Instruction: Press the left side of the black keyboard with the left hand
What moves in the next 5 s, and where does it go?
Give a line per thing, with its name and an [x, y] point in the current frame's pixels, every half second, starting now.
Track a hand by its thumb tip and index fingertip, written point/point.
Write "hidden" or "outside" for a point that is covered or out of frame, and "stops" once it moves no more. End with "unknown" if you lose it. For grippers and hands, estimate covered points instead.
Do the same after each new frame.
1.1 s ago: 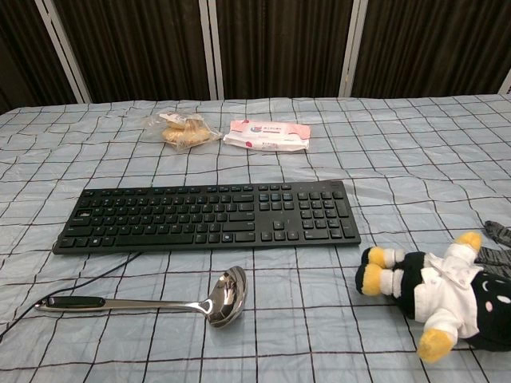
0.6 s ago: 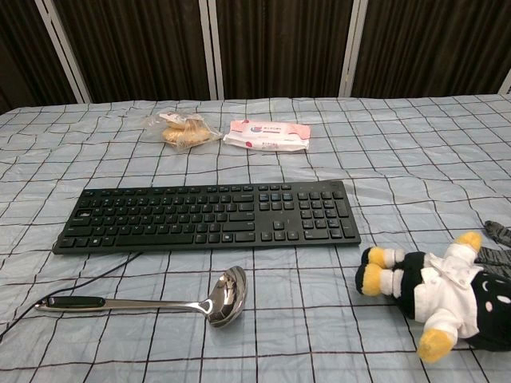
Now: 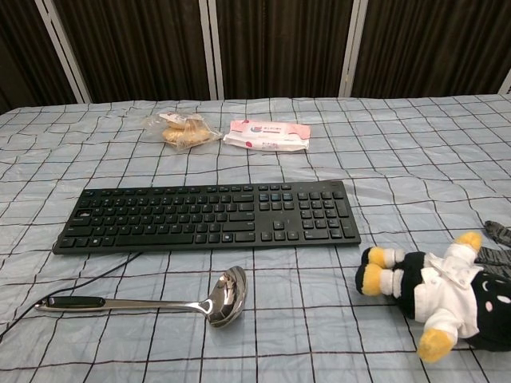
left robot hand: outside outside [0, 137]/[42, 117] [51, 159]/[94, 150] [88, 179]/[121, 172] [101, 190]/[131, 184] [111, 197]/[138, 191] [115, 201]/[143, 193] [113, 201]/[141, 193] [114, 184]/[145, 176] [73, 168]/[110, 122]

